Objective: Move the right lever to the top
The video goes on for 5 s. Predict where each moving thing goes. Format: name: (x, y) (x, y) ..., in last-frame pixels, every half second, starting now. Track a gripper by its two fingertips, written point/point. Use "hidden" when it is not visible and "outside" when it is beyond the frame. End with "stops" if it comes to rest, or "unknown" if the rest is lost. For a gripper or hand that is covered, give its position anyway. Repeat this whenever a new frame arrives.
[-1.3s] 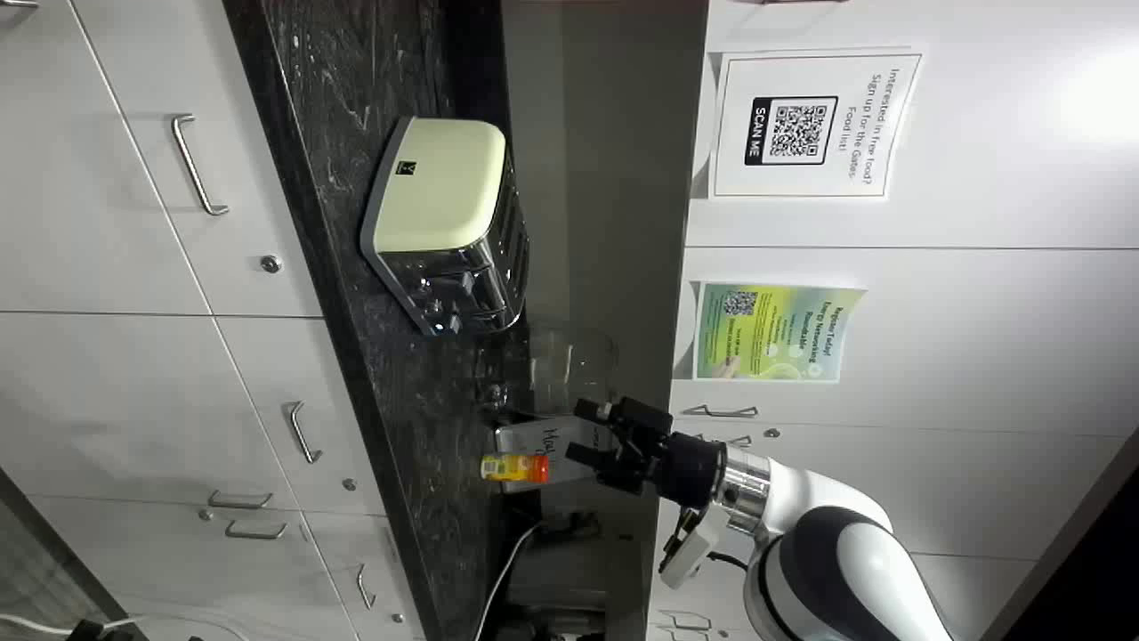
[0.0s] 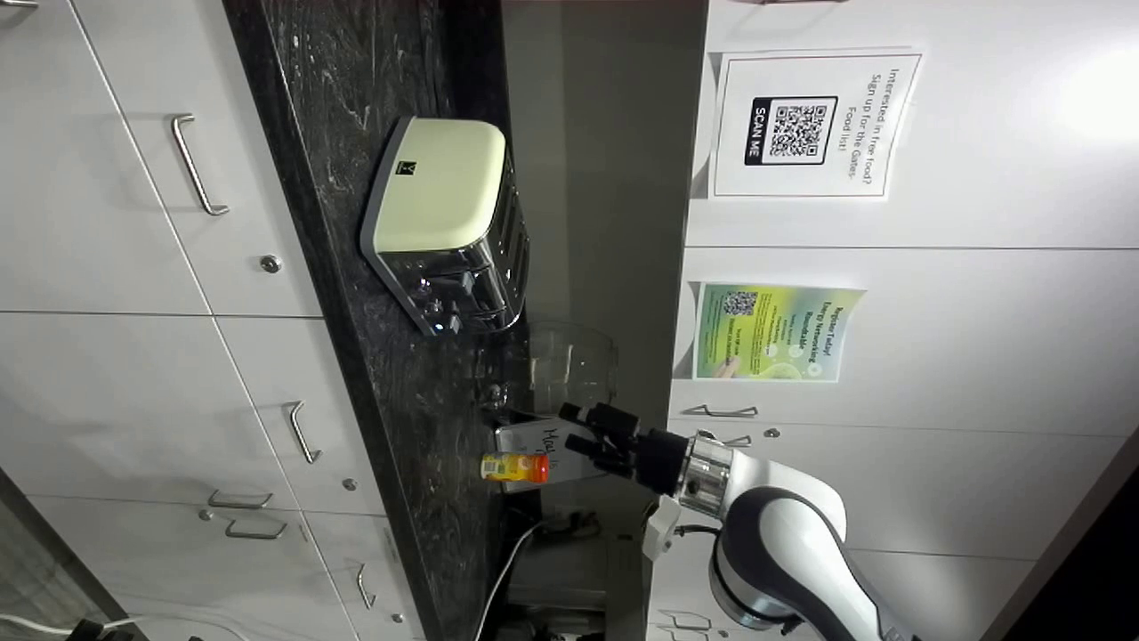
gripper: (569, 438)/(563, 411) (539, 417)/(527, 394) (499, 414)/(485, 388) (495, 416)/(481, 389) (497, 398)/(479, 377) (481, 387)/(458, 376) (475, 384)/(452, 375) (468, 372)/(454, 366) (455, 370)/(455, 370) (451, 371)/(450, 371) (444, 363)/(444, 363)

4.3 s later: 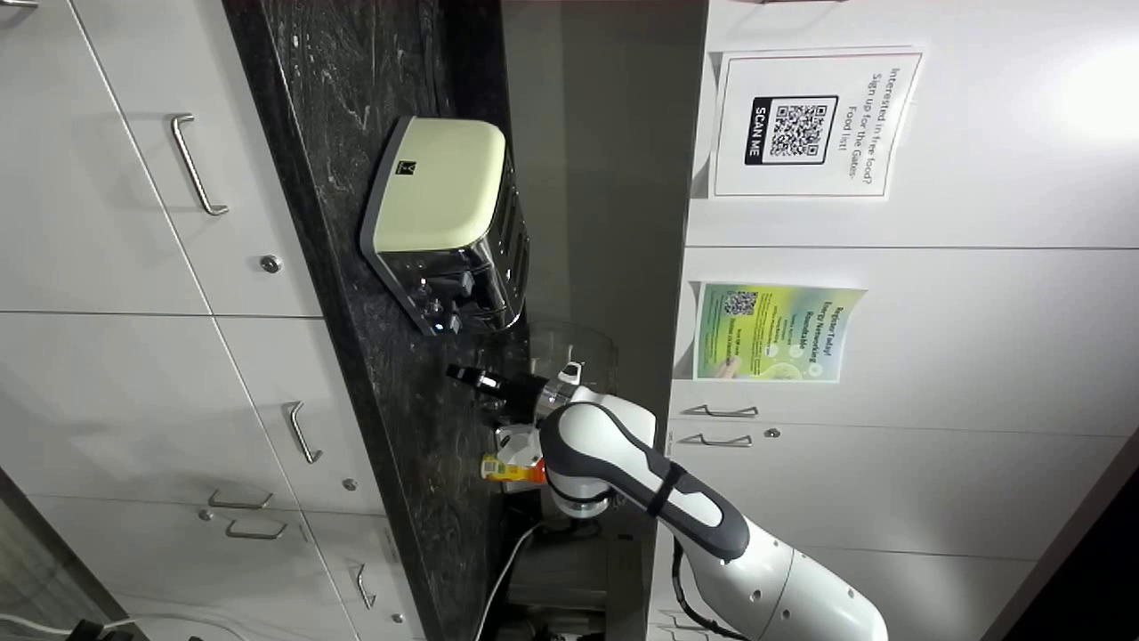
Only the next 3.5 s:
chrome toaster lever: (454, 322) (454, 322) (454, 322) (454, 322) (454, 322) (474, 322) (486, 322) (486, 322)
gripper: (451, 371)/(451, 371) (446, 368)/(446, 368) (444, 350)/(444, 350) (437, 344)/(437, 344) (436, 337)/(435, 337) (435, 334)/(435, 334) (431, 360)/(430, 360) (423, 387)/(423, 387)

